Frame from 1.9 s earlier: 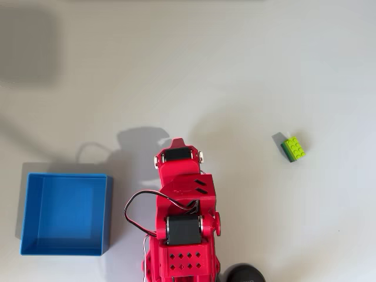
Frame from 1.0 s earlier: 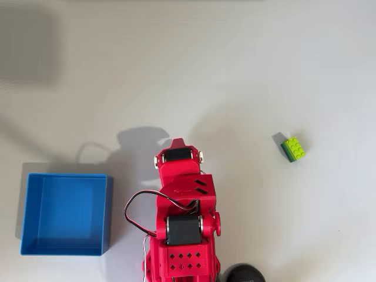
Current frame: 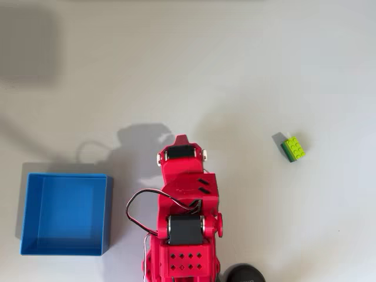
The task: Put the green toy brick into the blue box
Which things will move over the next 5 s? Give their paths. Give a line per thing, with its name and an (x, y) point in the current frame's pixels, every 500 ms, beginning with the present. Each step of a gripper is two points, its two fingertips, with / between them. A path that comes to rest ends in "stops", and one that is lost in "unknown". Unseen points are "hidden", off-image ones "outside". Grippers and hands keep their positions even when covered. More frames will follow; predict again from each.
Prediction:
red robot gripper: (182, 135)/(182, 142) (201, 140)/(200, 146) (220, 137)/(218, 144) (259, 137)/(256, 144) (280, 139)/(270, 152) (301, 141)/(284, 159) (307, 134)/(285, 159) (304, 136)/(285, 159) (299, 141)/(287, 155) (297, 144)/(287, 154) (288, 132)/(279, 143)

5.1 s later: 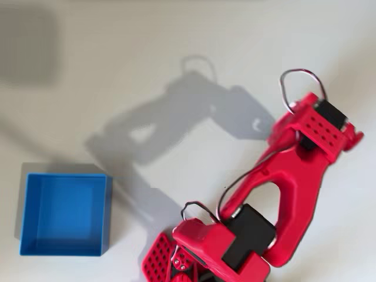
green toy brick: hidden hidden hidden hidden hidden hidden (57, 201) (55, 201) hidden hidden (49, 223)
red robot gripper: (286, 129)/(277, 140) (248, 98)/(243, 110) (194, 108)/(194, 120) (128, 144)/(135, 154) (63, 180)/(76, 189) (48, 193)/(62, 202) (45, 199)/(60, 207) (41, 198)/(59, 208) (32, 194)/(59, 207) (35, 179)/(60, 193) (73, 126)/(89, 144)

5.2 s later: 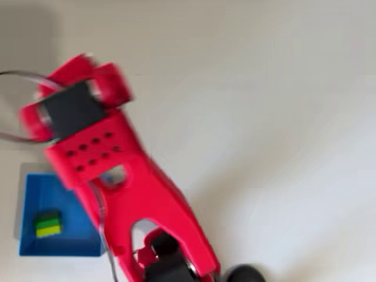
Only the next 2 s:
red robot gripper: (89, 105)/(101, 124) (140, 103)/(145, 118) (172, 126)/(173, 136) (174, 149)/(175, 154) (175, 140)/(176, 147)

